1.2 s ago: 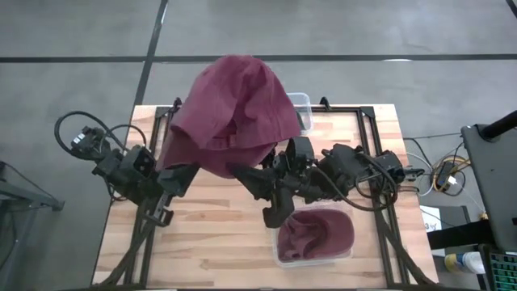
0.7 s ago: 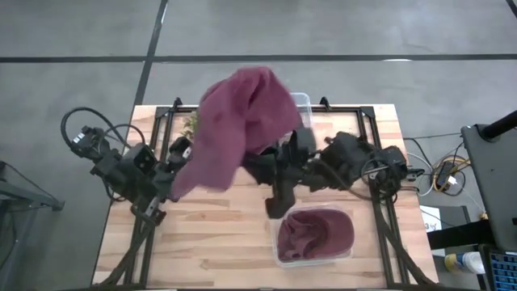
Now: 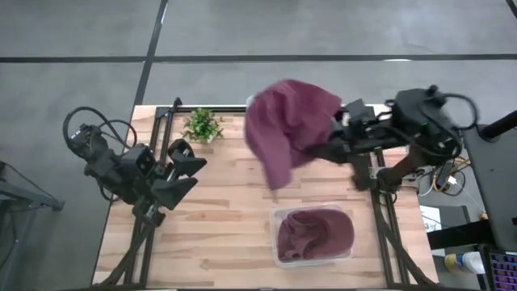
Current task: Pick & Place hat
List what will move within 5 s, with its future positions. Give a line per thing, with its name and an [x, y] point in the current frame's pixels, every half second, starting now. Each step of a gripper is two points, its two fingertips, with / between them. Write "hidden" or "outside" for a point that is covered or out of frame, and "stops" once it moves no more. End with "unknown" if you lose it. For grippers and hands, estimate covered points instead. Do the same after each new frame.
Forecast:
maroon bucket hat: [291, 129] [316, 193] [315, 217] [314, 241] [315, 237] [312, 235] [306, 236] [295, 237] stops
clear plastic bin: [312, 235] [312, 235] [312, 235] [312, 235] [313, 235] [317, 234] [314, 235] [302, 238] stops
maroon cap: [315, 234] [315, 234] [315, 234] [315, 234] [315, 234] [314, 234] [310, 234] [299, 238] stops
robot's left gripper: [206, 161]/[198, 178] [205, 161]/[197, 179] [205, 161]/[196, 178] [206, 164]/[196, 181] [208, 167]/[199, 183] [208, 166]/[199, 182] [206, 163]/[196, 179] [204, 161]/[195, 177] [203, 159]/[196, 174] [210, 170]/[210, 170] [187, 164]/[187, 164]
robot's right gripper: [299, 149]/[299, 149] [342, 190]/[342, 189] [331, 230]/[331, 229] [335, 230]/[335, 230] [336, 222]/[336, 221] [327, 219]/[327, 219] [323, 224]/[323, 224] [318, 234]/[318, 224] [310, 229]/[310, 219] [295, 195]/[295, 195] [318, 184]/[318, 184]

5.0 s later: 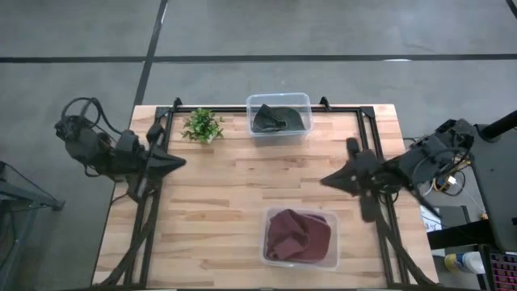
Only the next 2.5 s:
robot's left gripper: [187, 164]/[187, 164] [189, 171]/[189, 171] [189, 180]/[189, 180] [190, 189]/[190, 189] [199, 182]/[199, 182] [204, 190]/[204, 190]
robot's right gripper: [318, 184]/[318, 184] [337, 176]/[337, 176] [338, 184]/[338, 184] [343, 187]/[343, 187] [343, 186]/[343, 186] [336, 192]/[336, 191]

